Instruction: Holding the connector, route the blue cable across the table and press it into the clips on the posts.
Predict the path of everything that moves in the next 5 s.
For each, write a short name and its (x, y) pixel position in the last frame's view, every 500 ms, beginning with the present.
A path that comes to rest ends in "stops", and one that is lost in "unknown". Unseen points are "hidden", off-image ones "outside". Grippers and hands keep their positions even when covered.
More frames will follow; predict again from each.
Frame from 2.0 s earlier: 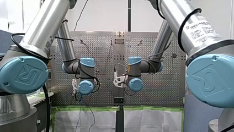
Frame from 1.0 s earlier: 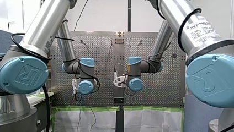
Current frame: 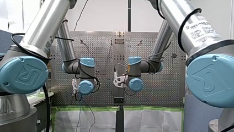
blue cable: (87, 104) (87, 104) (87, 104) (87, 104) (87, 104) (87, 105) (87, 105) (87, 106) (90, 105) (92, 101) (87, 96)
robot's left gripper: (95, 80) (95, 80) (95, 80) (95, 80) (95, 80) (94, 83) (94, 84) (94, 84) (94, 84) (93, 78) (86, 70)
robot's right gripper: (125, 79) (125, 79) (125, 79) (125, 79) (125, 79) (125, 79) (125, 79) (126, 85) (128, 99) (123, 86) (116, 68)

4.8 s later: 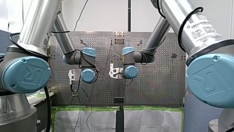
blue cable: (89, 98) (84, 93) (82, 88) (78, 80) (81, 81) (84, 81) (85, 80) (84, 80) (85, 80) (80, 78) (74, 76)
robot's left gripper: (90, 73) (84, 65) (80, 58) (76, 49) (78, 51) (82, 48) (84, 48) (83, 47) (82, 47) (78, 47) (74, 41)
robot's right gripper: (120, 75) (113, 59) (109, 43) (106, 39) (104, 35) (103, 31) (103, 34) (104, 35) (104, 36) (102, 37) (100, 36)

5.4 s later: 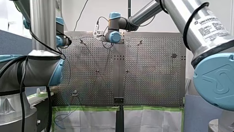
blue cable: (70, 74) (73, 73) (73, 73) (74, 74) (74, 73) (75, 75) (73, 76) (74, 77) (78, 77) stops
robot's left gripper: (69, 40) (73, 38) (74, 39) (74, 41) (75, 42) (75, 46) (73, 47) (73, 46) (74, 47) (79, 43) (83, 39)
robot's right gripper: (101, 38) (101, 39) (103, 40) (104, 40) (105, 38) (106, 37) (104, 45) (103, 47) (103, 47) (103, 45) (103, 44)

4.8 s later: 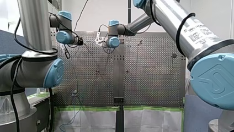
blue cable: (76, 77) (77, 77) (77, 76) (77, 76) (77, 76) (77, 77) (78, 79) (76, 84) (75, 85) stops
robot's left gripper: (82, 40) (85, 38) (86, 38) (88, 41) (88, 41) (88, 43) (88, 49) (88, 62) (89, 69) (88, 73) (90, 70)
robot's right gripper: (103, 44) (103, 44) (104, 44) (104, 44) (104, 44) (104, 46) (105, 53) (106, 61) (108, 69) (110, 71) (112, 71)

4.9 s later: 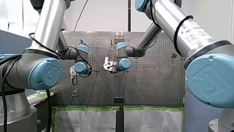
blue cable: (75, 86) (71, 84) (68, 79) (68, 78) (68, 77) (69, 77) (70, 76) (71, 75) (72, 75) (73, 73) (73, 72)
robot's left gripper: (90, 70) (90, 72) (89, 70) (89, 67) (88, 68) (88, 70) (90, 68) (92, 70) (97, 68) (104, 69) (104, 70)
robot's right gripper: (111, 71) (114, 72) (116, 70) (118, 67) (118, 67) (117, 67) (118, 68) (117, 71) (117, 73) (118, 74) (119, 72)

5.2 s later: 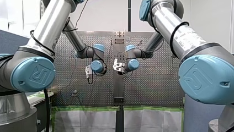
blue cable: (73, 71) (73, 71) (74, 71) (74, 70) (74, 70) (74, 69) (74, 68) (74, 67) stops
robot's left gripper: (104, 70) (105, 73) (107, 70) (107, 70) (106, 68) (105, 62) (105, 55) (104, 44) (103, 37) (104, 40) (104, 42)
robot's right gripper: (119, 72) (119, 72) (119, 72) (119, 72) (119, 68) (120, 60) (120, 52) (121, 40) (122, 38) (124, 40) (124, 42)

